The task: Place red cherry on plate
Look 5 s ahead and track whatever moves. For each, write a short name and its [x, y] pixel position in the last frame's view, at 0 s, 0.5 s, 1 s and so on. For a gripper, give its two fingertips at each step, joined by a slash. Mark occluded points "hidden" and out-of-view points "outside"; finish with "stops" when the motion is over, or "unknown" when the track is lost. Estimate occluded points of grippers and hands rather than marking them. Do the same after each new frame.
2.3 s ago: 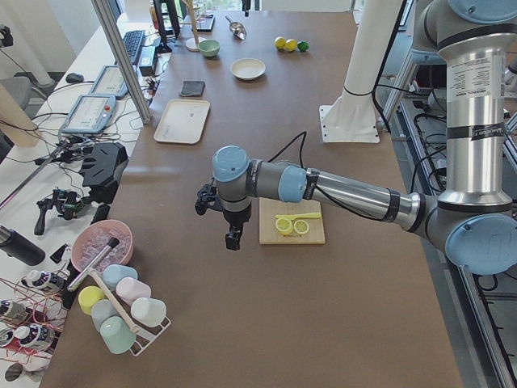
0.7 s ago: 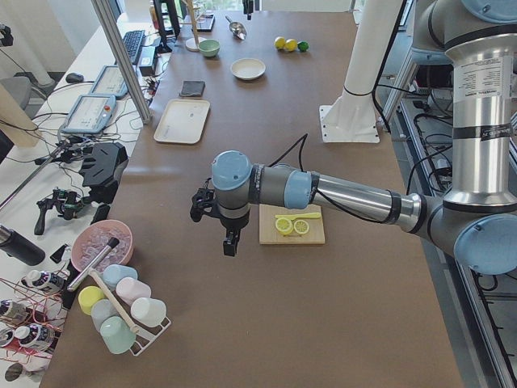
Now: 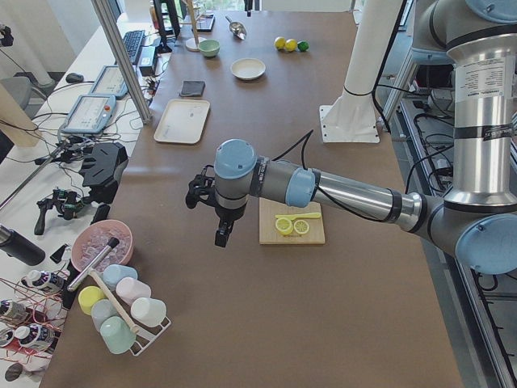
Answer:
cream round plate: [248, 69] [248, 69] [248, 69] [248, 69] [248, 69] [248, 69] [247, 70] [247, 74] [251, 87] [255, 100] [262, 107]
robot's left gripper: [223, 242]/[232, 216] [224, 229]/[234, 202] [230, 231]/[237, 204] [240, 211]/[244, 186] [252, 201]/[253, 177] [260, 195]/[260, 171] [261, 188]/[260, 164] [264, 180]/[261, 157] [275, 180]/[271, 160] [280, 192]/[277, 174] [278, 192]/[277, 177]
robot's right gripper: [251, 19]/[249, 14] [251, 18]/[249, 13] [252, 17]/[250, 13] [257, 20]/[254, 17] [255, 38]/[253, 34] [249, 57]/[248, 53] [247, 63]/[247, 61] [245, 64]/[245, 64] [245, 73]/[245, 72] [258, 92]/[258, 91] [267, 103]/[267, 103]

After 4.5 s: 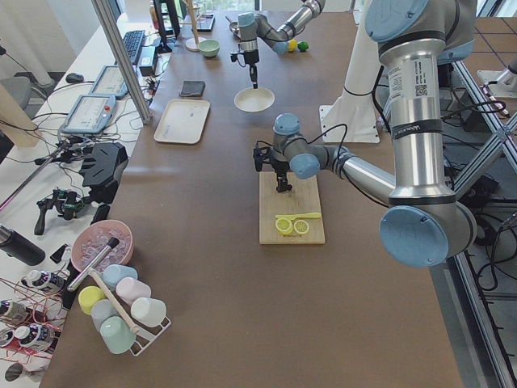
cream round plate: [254, 99] [261, 107] [268, 114] [270, 118] stops
dark red cherry pair: [284, 188] [284, 188] [284, 188] [284, 187] [284, 186] [281, 162] [278, 127] [274, 121] [270, 122] stops
robot's left gripper: [280, 191]/[277, 173] [278, 192]/[277, 177] [278, 191]/[277, 179] [278, 191]/[278, 181] [279, 189]/[278, 185] [279, 170]/[279, 168] [272, 128]/[272, 126] [268, 117]/[267, 115] [265, 120]/[265, 118] [261, 122]/[258, 111] [250, 145]/[250, 129]
robot's right gripper: [257, 90]/[257, 90] [267, 103]/[267, 103] [271, 107]/[271, 106] [272, 107]/[272, 107] [268, 102]/[268, 100] [255, 83]/[257, 79] [248, 64]/[250, 61] [251, 58]/[250, 53] [251, 58]/[250, 53] [251, 59]/[250, 54] [246, 52]/[246, 47]

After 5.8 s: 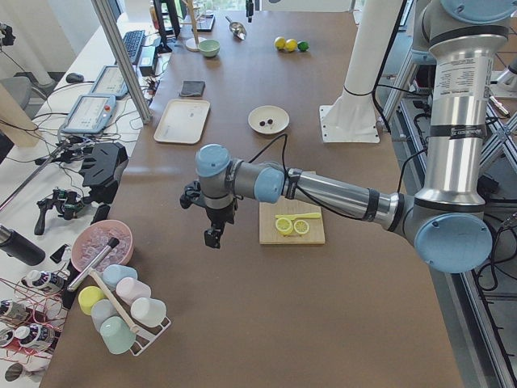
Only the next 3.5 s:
robot's left gripper: [217, 246]/[231, 224] [225, 272]/[238, 247] [224, 270]/[237, 245] [224, 266]/[237, 242] [222, 261]/[235, 237] [216, 251]/[231, 228] stops
robot's right gripper: [252, 25]/[250, 20] [255, 13]/[253, 8] [254, 9]/[252, 4] stops

